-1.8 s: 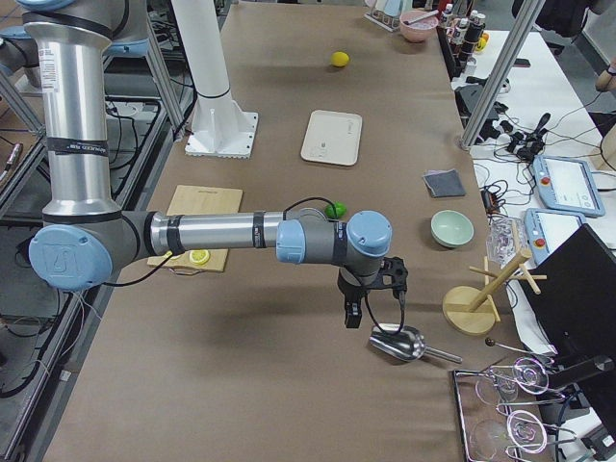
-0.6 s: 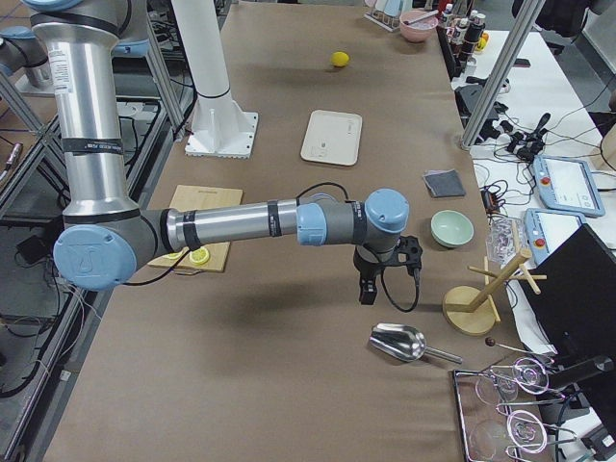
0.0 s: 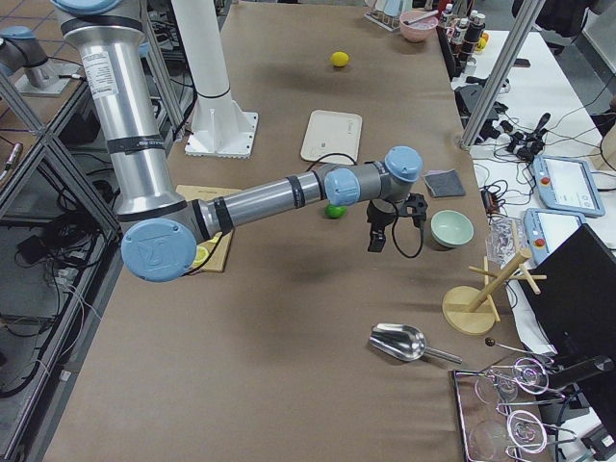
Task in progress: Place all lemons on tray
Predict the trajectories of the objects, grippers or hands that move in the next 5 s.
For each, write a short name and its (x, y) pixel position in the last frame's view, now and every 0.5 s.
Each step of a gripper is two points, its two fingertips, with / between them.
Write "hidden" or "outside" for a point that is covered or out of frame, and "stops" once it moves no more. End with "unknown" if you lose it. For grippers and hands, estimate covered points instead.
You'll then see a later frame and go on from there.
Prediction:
green lime: (335, 211) (335, 211) (335, 211) (336, 207) (338, 199) (340, 190) (342, 179) (343, 168) (344, 156) stops
yellow lemon: (340, 59) (340, 59) (340, 59) (340, 59) (340, 59) (340, 59) (344, 58) (349, 57) (355, 55) (354, 64) (350, 80)
robot's left gripper: outside (344, 8)/(345, 17) (350, 34)/(352, 44) (350, 39)/(351, 49) (343, 43)/(346, 52) (338, 51)/(340, 60) (337, 57)/(339, 63) (337, 56)/(339, 62) (350, 52)/(352, 59) (355, 55)/(358, 62) (346, 75)/(349, 83)
robot's right gripper: (370, 224)/(371, 251) (362, 199)/(363, 221) (350, 190)/(352, 211) (339, 196)/(341, 216) (333, 203)/(335, 220) (334, 196)/(335, 208) (343, 156)/(347, 167) (340, 142)/(346, 152) (338, 141)/(347, 153) (356, 144)/(368, 163) (359, 179)/(374, 198)

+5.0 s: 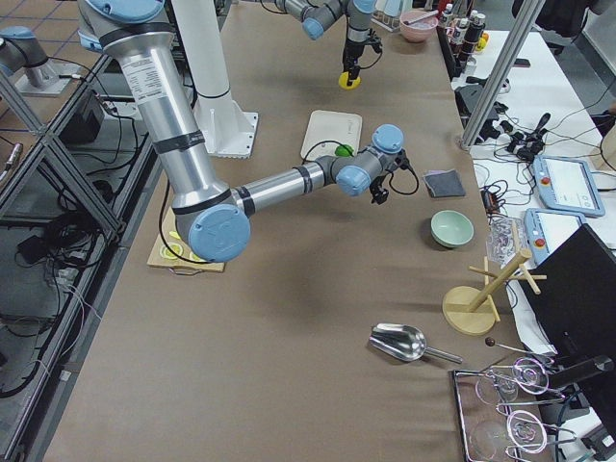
yellow lemon: (349, 81) (347, 95) (344, 110) (342, 121) stops
robot's left gripper: (345, 76)/(349, 85) (338, 98)/(343, 107) (339, 110)/(344, 119) (339, 113)/(344, 123) (344, 102)/(348, 115) (355, 72)/(358, 84) (361, 44)/(361, 55) (364, 21)/(364, 31) outside/(361, 8) outside outside
robot's right gripper: (359, 181)/(373, 201) (350, 216)/(364, 239) (359, 241)/(367, 268) (362, 264)/(364, 293) (362, 274)/(365, 306) (360, 276)/(362, 308) (358, 277)/(360, 309) (356, 279)/(358, 312) (355, 282)/(357, 315) stops

